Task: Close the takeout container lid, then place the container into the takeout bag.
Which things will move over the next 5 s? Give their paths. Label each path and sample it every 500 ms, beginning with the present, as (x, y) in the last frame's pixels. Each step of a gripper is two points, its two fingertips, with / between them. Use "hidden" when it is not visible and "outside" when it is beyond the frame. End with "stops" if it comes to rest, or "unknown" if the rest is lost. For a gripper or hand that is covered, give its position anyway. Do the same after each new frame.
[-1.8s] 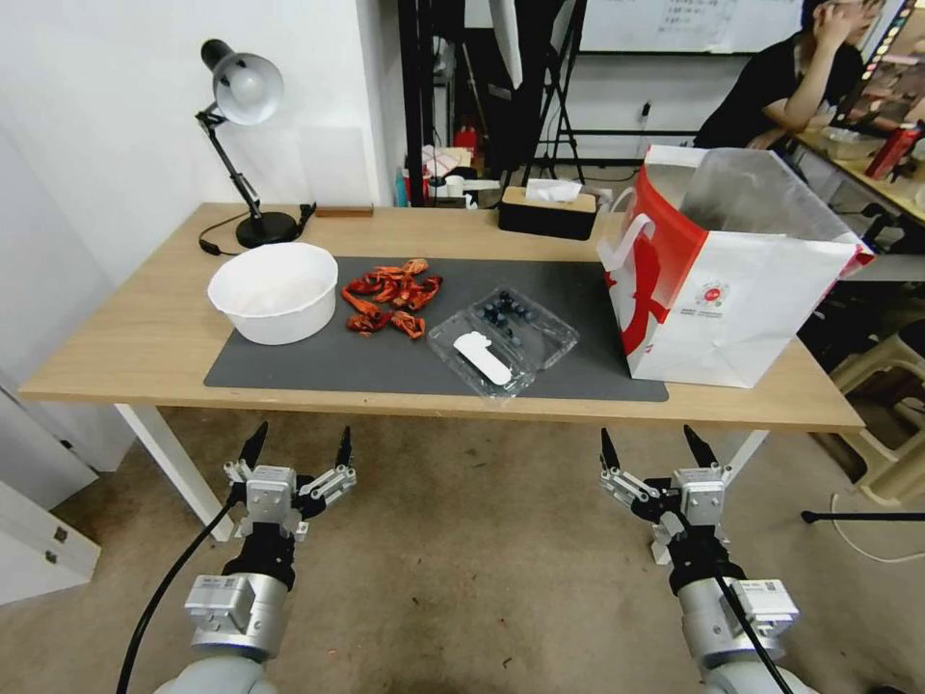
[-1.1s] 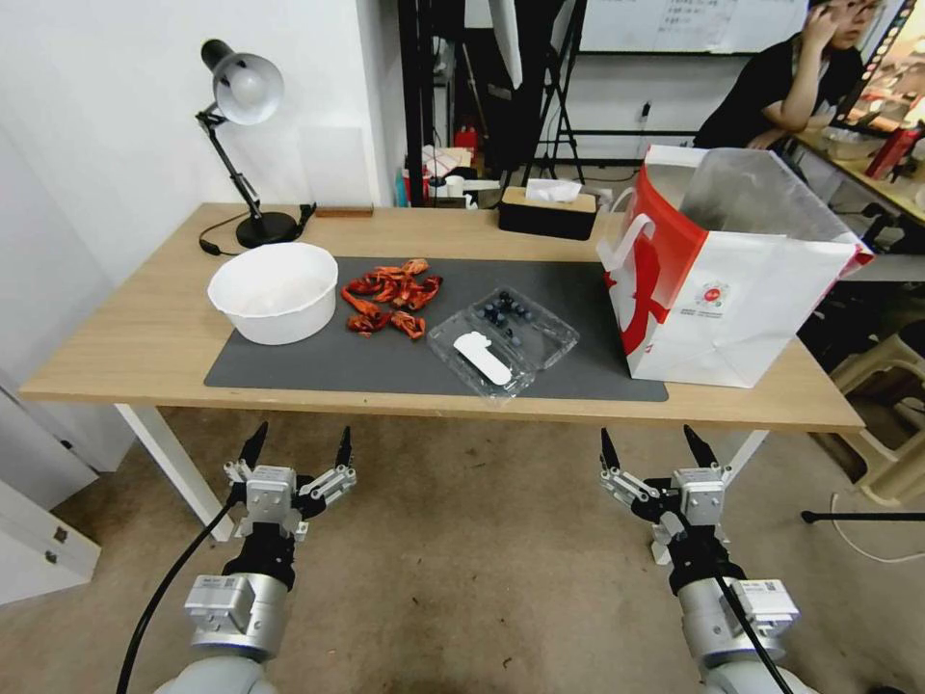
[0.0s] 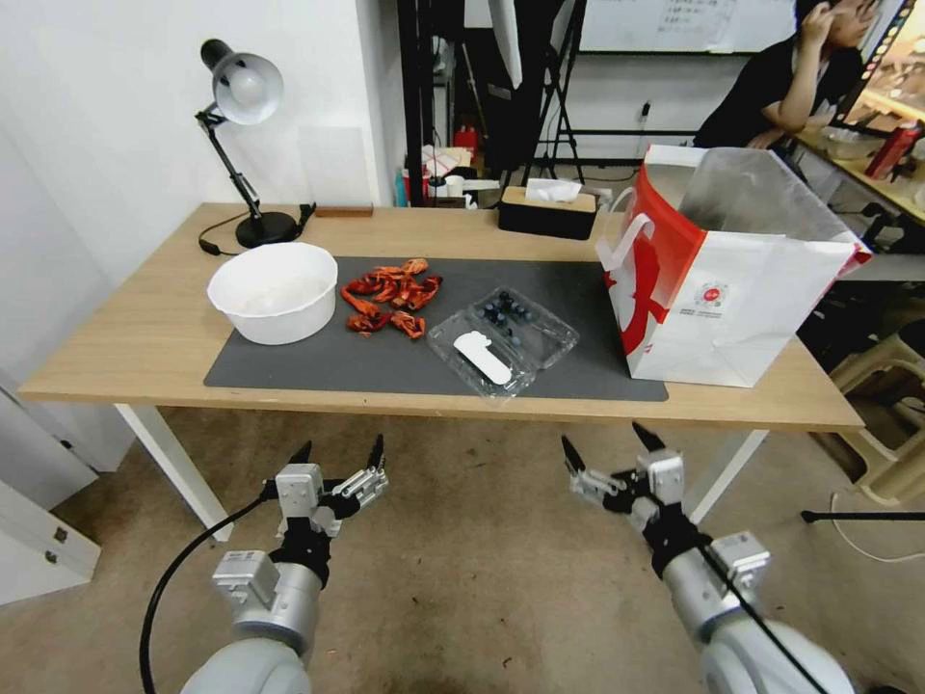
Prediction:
robot's left gripper: (314, 444)/(381, 437) (309, 442)/(378, 436) (304, 449)/(372, 443) (308, 455)/(375, 450) (311, 459)/(379, 455) (312, 461)/(380, 458) stops
robot's right gripper: (632, 422)/(564, 437) (594, 337)/(536, 357) (571, 299)/(516, 311) (599, 289)/(542, 298) (607, 305)/(551, 311) (605, 312)/(551, 318) (606, 321)/(553, 327) (606, 326)/(553, 331) (609, 330)/(555, 335) (612, 340)/(557, 345) (608, 350)/(553, 355)

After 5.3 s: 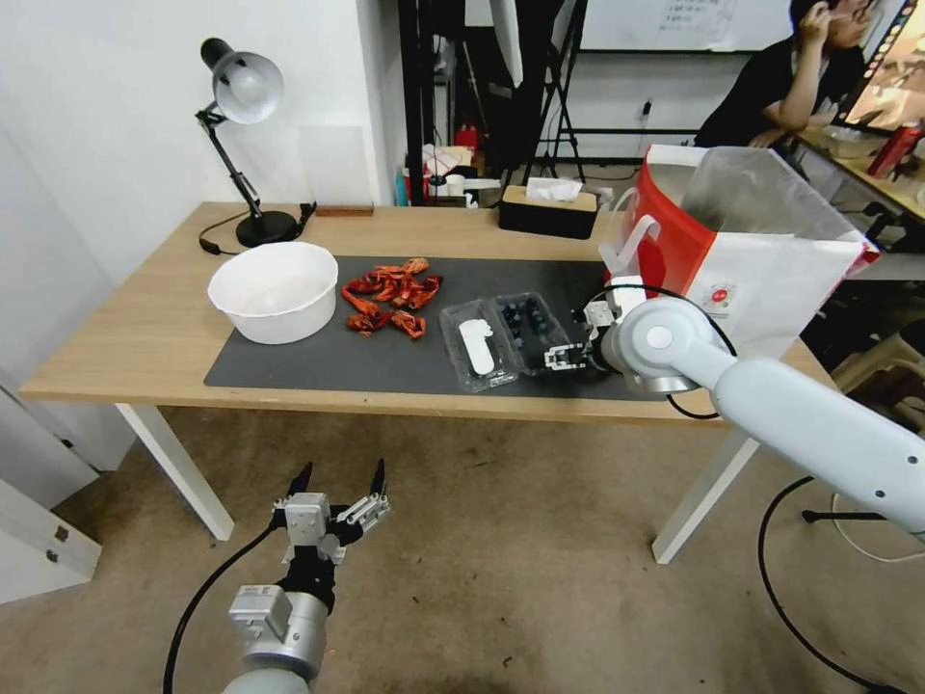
robot's left gripper: (315, 466)/(383, 462) (315, 465)/(384, 462) (315, 466)/(383, 462) (312, 464)/(381, 461) (314, 464)/(381, 460) (322, 465)/(388, 461) (361, 455)/(417, 442) (412, 409)/(447, 373) (482, 402)/(517, 366) (494, 399)/(531, 362) (498, 389)/(534, 351)
robot's right gripper: (604, 354)/(548, 359) (597, 360)/(541, 365) (592, 361)/(536, 366) (593, 306)/(539, 309) (619, 312)/(557, 334) (686, 406)/(615, 418) (686, 442)/(617, 450) (658, 428)/(593, 440) (671, 442)/(606, 453) (673, 448)/(607, 459) (674, 453)/(608, 463)

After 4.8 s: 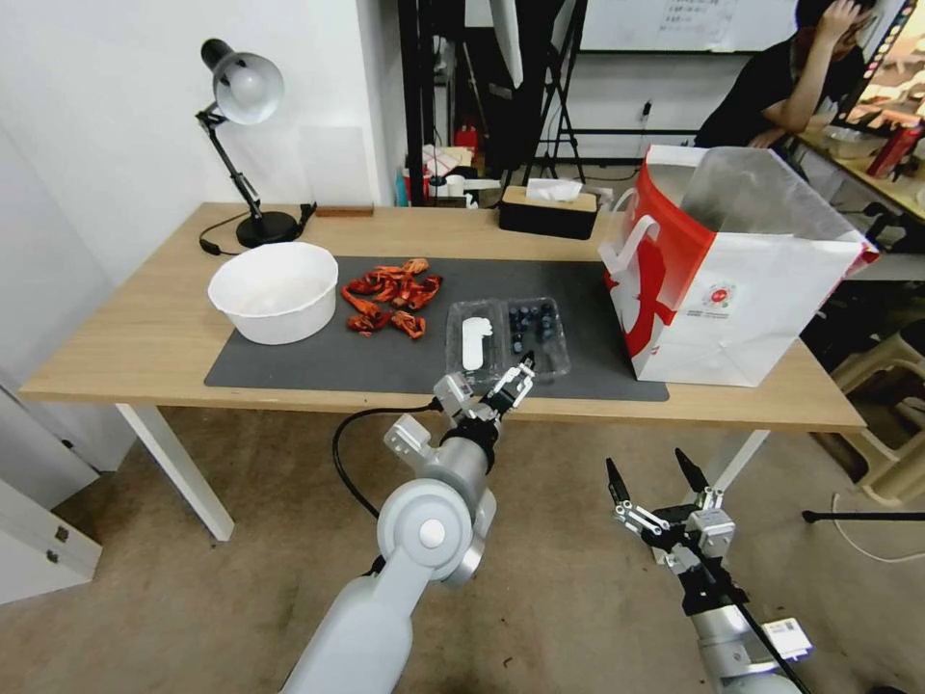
clear plastic takeout container: (507, 340) (507, 340) (507, 340) (507, 340) (507, 340) (503, 337) (515, 328) (528, 328) (532, 328) stops
robot's left gripper: (498, 392)/(534, 354) (498, 386)/(533, 348) (497, 386)/(531, 348) (495, 385)/(528, 346) (493, 382)/(524, 343) (486, 370)/(514, 331) (485, 355)/(520, 323) (498, 346)/(539, 327) (513, 345)/(558, 337) (532, 343)/(577, 338) (558, 341)/(600, 326)

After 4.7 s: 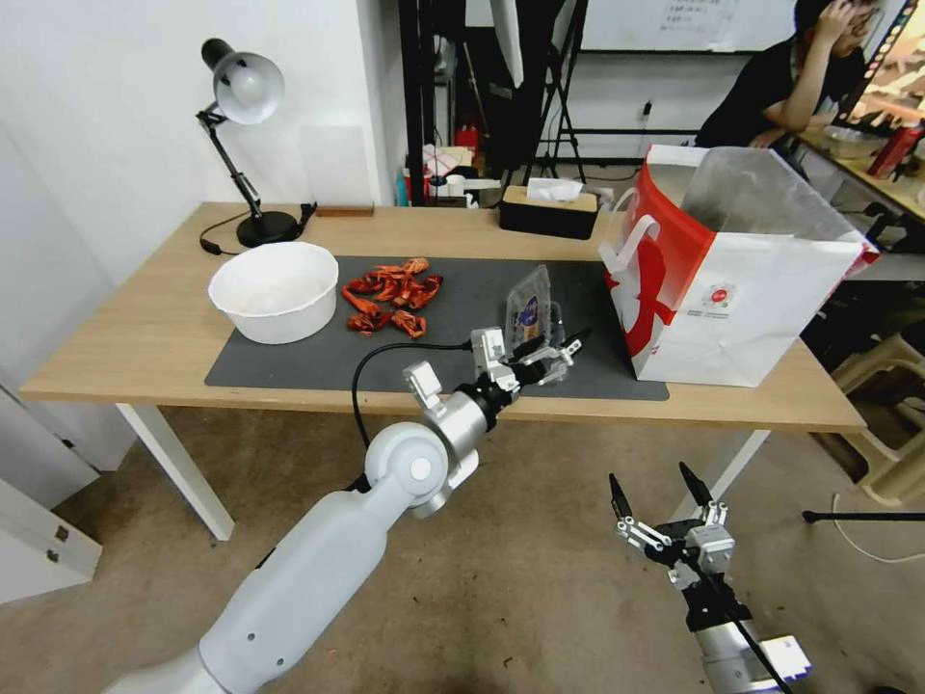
robot's left gripper: (545, 340)/(589, 333) (557, 344)/(593, 326) (557, 356)/(571, 349) (552, 357)/(552, 357) (546, 360)/(546, 360) (547, 360)/(547, 360) (547, 359)/(547, 359) (545, 360)/(545, 360) (545, 361)/(545, 361) (543, 363)/(543, 363) (521, 364)/(522, 364)
robot's right gripper: (680, 465)/(612, 477) (681, 469)/(614, 481) (675, 456)/(608, 468) (682, 363)/(640, 349) (625, 316)/(605, 279) (590, 333)/(553, 306) (573, 340)/(531, 317) (563, 353)/(521, 328) (551, 352)/(521, 328) (541, 352)/(531, 344) (534, 345)/(533, 345)

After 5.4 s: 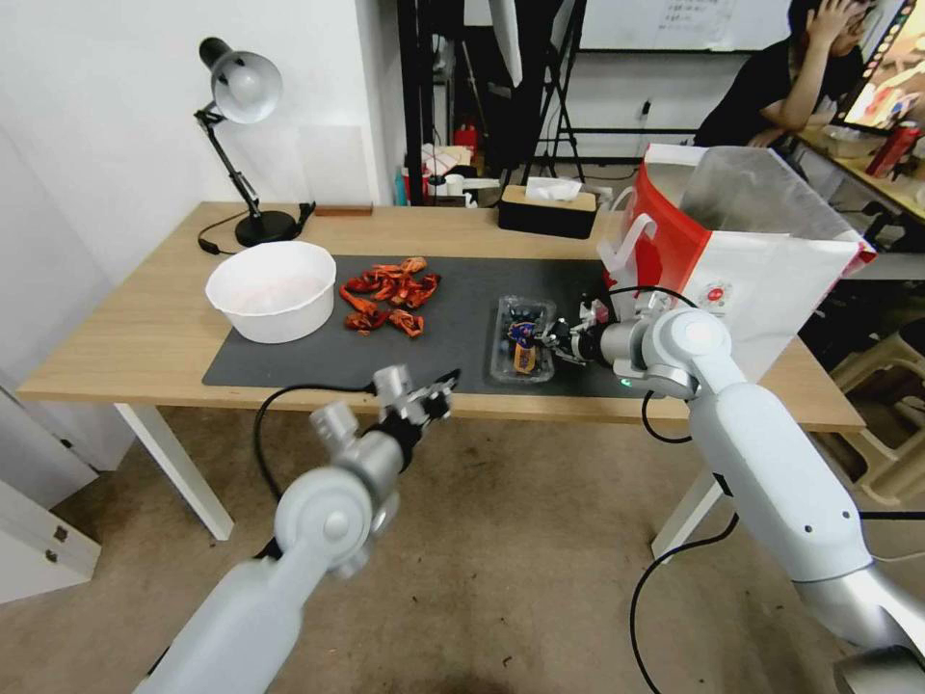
clear plastic takeout container: (523, 340) (542, 346) (541, 339) (602, 268) (708, 155) (782, 84) (733, 177) hidden hidden hidden hidden
robot's left gripper: (457, 373)/(458, 373) (394, 379)/(409, 380) (339, 410)/(388, 413) (322, 424)/(385, 425) (322, 429)/(385, 429) (324, 433)/(386, 433) (327, 436)/(390, 436) (328, 437)/(391, 437) (324, 433)/(387, 434) (318, 437)/(381, 436) (314, 436)/(377, 434)
robot's right gripper: (531, 342)/(531, 342) (556, 347)/(556, 347) (551, 339)/(551, 339) (541, 274)/(540, 274) (645, 126)/(644, 126) (810, 79)/(810, 79) (785, 139)/(763, 131) (797, 153)/(742, 131) (736, 137)/(667, 137) (698, 237)/(628, 257) (724, 362)/(653, 364)

